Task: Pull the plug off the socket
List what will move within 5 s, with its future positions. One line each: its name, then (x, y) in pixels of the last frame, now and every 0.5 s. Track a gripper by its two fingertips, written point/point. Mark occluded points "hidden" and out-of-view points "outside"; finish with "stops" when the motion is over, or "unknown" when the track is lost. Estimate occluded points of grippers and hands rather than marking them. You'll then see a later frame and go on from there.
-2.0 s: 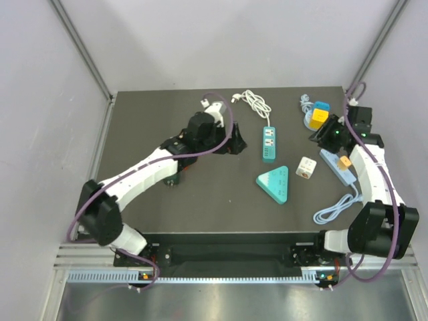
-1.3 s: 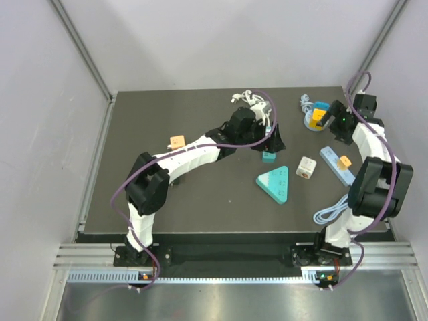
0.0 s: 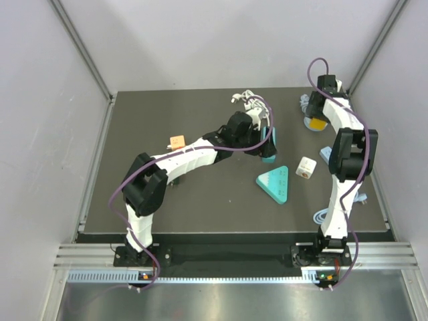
yellow cube adapter: (318, 120) (303, 126) (294, 128) (293, 127) (292, 127) (292, 128) (292, 128) (290, 126) stops
round light blue socket: (315, 121) (300, 127) (292, 130) stops
robot's left gripper: (260, 148)/(276, 152) (261, 139)/(277, 144) (261, 138)/(279, 145) (272, 126)/(291, 134) (278, 127)/(296, 136) (282, 129)/(295, 135) stops
robot's right gripper: (312, 118)/(327, 122) (299, 121)/(312, 125) (281, 124)/(302, 132) (308, 122)/(323, 135) (307, 123)/(320, 136) (304, 129)/(314, 139) (301, 134)/(307, 141) (299, 133)/(305, 140) (299, 128)/(303, 134) (300, 129)/(302, 131) (302, 132)/(304, 134)

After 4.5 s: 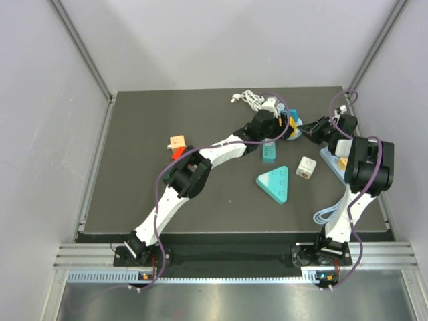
yellow cube adapter: (288, 126) (288, 125) (293, 123) (289, 118) (247, 121) (209, 135) (198, 141) (197, 139) (198, 137) stops
bright blue plug adapter: (290, 116) (290, 116) (290, 116) hidden (300, 120) stops
robot's left gripper: (280, 129)/(292, 130) (281, 130)/(294, 132) (278, 129)/(291, 128) (296, 120)/(309, 126) (238, 121)/(253, 125) (198, 132)/(213, 134) (191, 139)/(205, 143) (186, 136)/(204, 141) (196, 125)/(215, 128) (239, 117)/(256, 119) (275, 121)/(291, 125)
robot's right gripper: (300, 129)/(301, 131) (302, 132)/(304, 134) (302, 131)/(305, 133) (312, 140)/(312, 140) (308, 143)/(308, 143) (305, 143)/(305, 143) (305, 142)/(305, 142) (305, 142)/(305, 142) (304, 142)/(304, 142) (306, 134)/(313, 141) (309, 109)/(318, 121)

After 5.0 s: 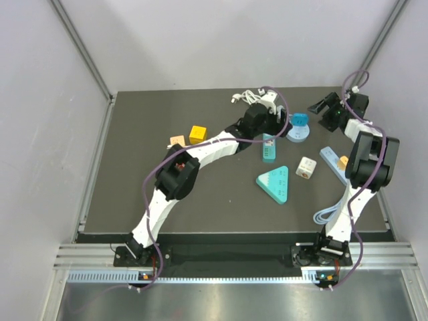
bright blue plug adapter: (300, 120) (299, 120) (297, 123) (297, 123) (297, 123) (297, 123) (297, 123) (296, 122) (295, 113) (293, 104) (298, 114)
round light blue socket: (298, 131) (296, 132) (294, 134) (294, 134) (294, 134) (294, 134) (294, 134) (294, 133) (293, 124) (292, 114) (295, 125)
robot's left gripper: (275, 121)/(290, 125) (277, 119)/(293, 122) (282, 126)/(291, 127) (289, 137)/(289, 137) (292, 131)/(292, 131) (290, 134)/(290, 134) (289, 134)/(289, 134) (288, 133)/(288, 133) (287, 132)/(287, 132) (285, 134)/(285, 134) (279, 143)/(290, 142)
robot's right gripper: (309, 109)/(319, 121) (301, 114)/(308, 124) (294, 117)/(307, 128) (288, 106)/(307, 114) (288, 116)/(308, 122) (290, 119)/(306, 123) (290, 122)/(304, 126) (289, 122)/(303, 125) (289, 121)/(302, 126) (289, 99)/(303, 104) (293, 117)/(307, 122)

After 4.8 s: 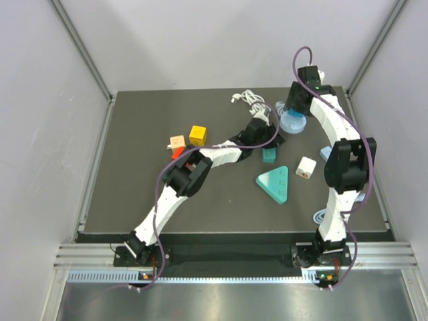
bright blue plug adapter: (296, 112) (302, 120) (301, 117) (305, 109) (311, 106) (292, 123) (240, 152) (203, 168) (193, 168) (189, 175) (189, 176)
round light blue socket: (293, 122) (298, 130) (293, 131) (290, 131) (288, 133) stops
robot's left gripper: (281, 142)/(284, 141) (283, 141)/(296, 137) (289, 137)/(293, 134) (284, 137)/(288, 134) (281, 136)/(295, 131) (254, 137)/(272, 136) (197, 139)/(215, 139) (186, 148)/(205, 148) (178, 148)/(198, 149) (177, 149)/(197, 151) (189, 152)/(206, 156)
robot's right gripper: (291, 109)/(305, 113) (296, 117)/(310, 122) (293, 119)/(307, 124) (301, 103)/(315, 110) (308, 104)/(322, 110) (298, 118)/(313, 124) (224, 150)/(237, 153) (194, 168)/(206, 171) (187, 165)/(199, 168) (187, 164)/(206, 167) (242, 152)/(262, 157)

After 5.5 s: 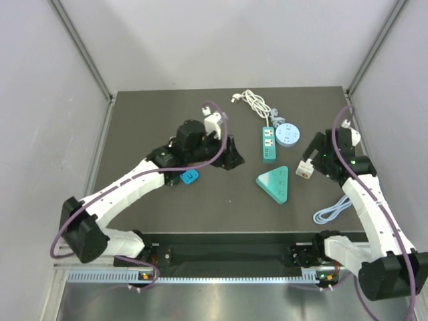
long light blue power strip: (338, 166) (338, 166) (338, 166) (338, 166) (326, 160) (324, 159) (324, 159) (324, 159) (324, 159) (324, 159) (320, 162)
small yellow-orange plug: hidden (344, 162) (344, 162) (344, 162) (331, 156) (328, 155) (328, 155) (328, 155) (328, 155) (328, 155) (323, 160)
robot's left gripper: (230, 155)/(245, 161) (271, 170)/(285, 179) (278, 174)/(291, 182) (277, 177)/(290, 185) (276, 175)/(290, 183) (288, 160)/(303, 166) (300, 163)/(313, 167) (300, 187)/(306, 190) (308, 195)/(315, 198) (299, 194)/(306, 197) (295, 186)/(303, 189)
robot's right gripper: (306, 157)/(326, 170) (343, 165)/(357, 182) (369, 185)/(374, 197) (361, 196)/(364, 201) (336, 188)/(339, 193) (328, 175)/(338, 188) (331, 163)/(345, 177) (329, 154)/(343, 164) (326, 153)/(340, 161) (320, 153)/(333, 157) (320, 157)/(327, 160)

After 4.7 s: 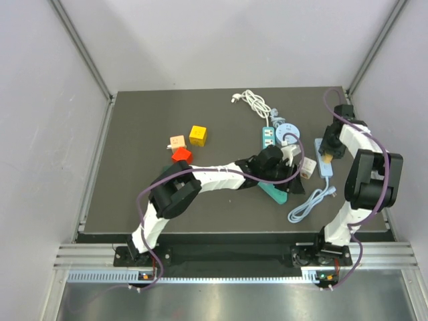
long light blue power strip: (324, 159) (316, 164) (306, 170) (306, 170) (306, 171) (306, 171) (306, 171) (306, 171) (302, 170) stops
small yellow-orange plug: (328, 156) (320, 163) (311, 169) hidden hidden hidden hidden hidden (302, 169) (300, 167) (300, 167)
white cube socket: (306, 168) (302, 167) (293, 169) hidden hidden hidden hidden hidden (288, 169) (285, 169) (283, 169)
robot's left gripper: (297, 190)/(305, 193) (293, 186)/(301, 188) (295, 183)/(302, 185) (300, 169)/(310, 172) (300, 163)/(312, 166) (304, 164)/(317, 168) (305, 164)/(315, 167) (306, 164)/(314, 167) (297, 162)/(305, 164) (296, 162)/(302, 164) (294, 162)/(305, 165)
robot's right gripper: (323, 155)/(331, 158) (316, 163)/(323, 166) (305, 167)/(316, 172) (319, 162)/(336, 174) (322, 187)/(325, 190) (320, 187)/(321, 188) (321, 185)/(322, 186) (321, 184)/(323, 186) (309, 179)/(318, 187) (301, 181)/(307, 186) (302, 181)/(308, 185)

